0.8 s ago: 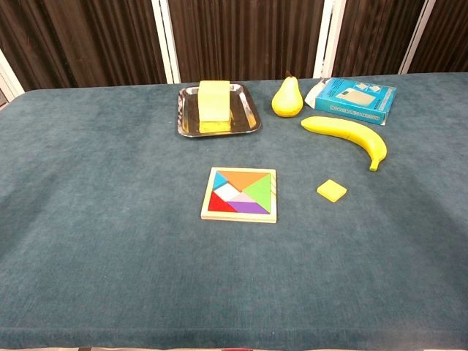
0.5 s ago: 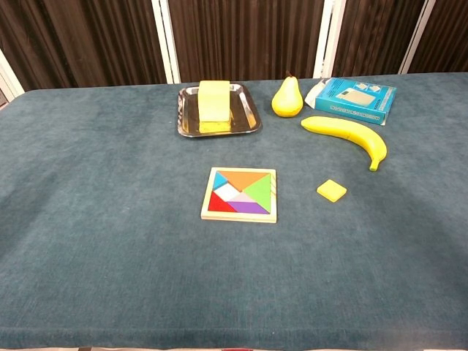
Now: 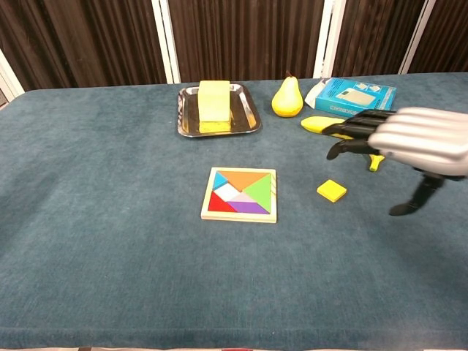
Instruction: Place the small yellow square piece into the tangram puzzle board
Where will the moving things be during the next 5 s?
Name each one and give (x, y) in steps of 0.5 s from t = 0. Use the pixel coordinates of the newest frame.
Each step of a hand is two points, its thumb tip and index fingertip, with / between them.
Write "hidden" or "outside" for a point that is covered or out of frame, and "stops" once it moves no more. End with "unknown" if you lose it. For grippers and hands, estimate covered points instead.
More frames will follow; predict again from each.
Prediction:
small yellow square piece: (332, 191) (332, 191) (332, 191) (332, 191) (301, 171) (238, 162) (233, 175) (231, 181) (230, 186) (228, 188) (227, 189)
silver five-fingered robot hand: (391, 212)/(329, 157) (367, 204)/(323, 169) (346, 198)/(318, 180) (341, 199)/(320, 185) (310, 179)/(290, 164) (247, 172)/(228, 156) (240, 184)/(224, 167) (238, 190)/(223, 174) (237, 195)/(223, 179) (235, 196)/(220, 179) (244, 192)/(223, 171)

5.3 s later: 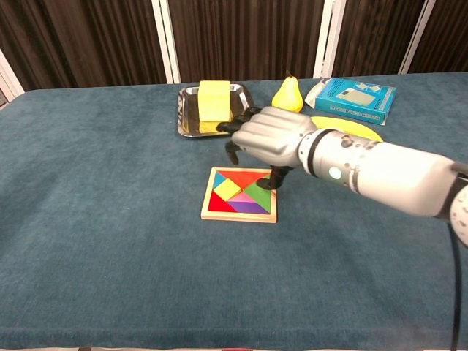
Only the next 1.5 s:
silver five-fingered robot hand: (258, 183)/(236, 163) (260, 197)/(241, 181) (264, 192)/(230, 160) outside

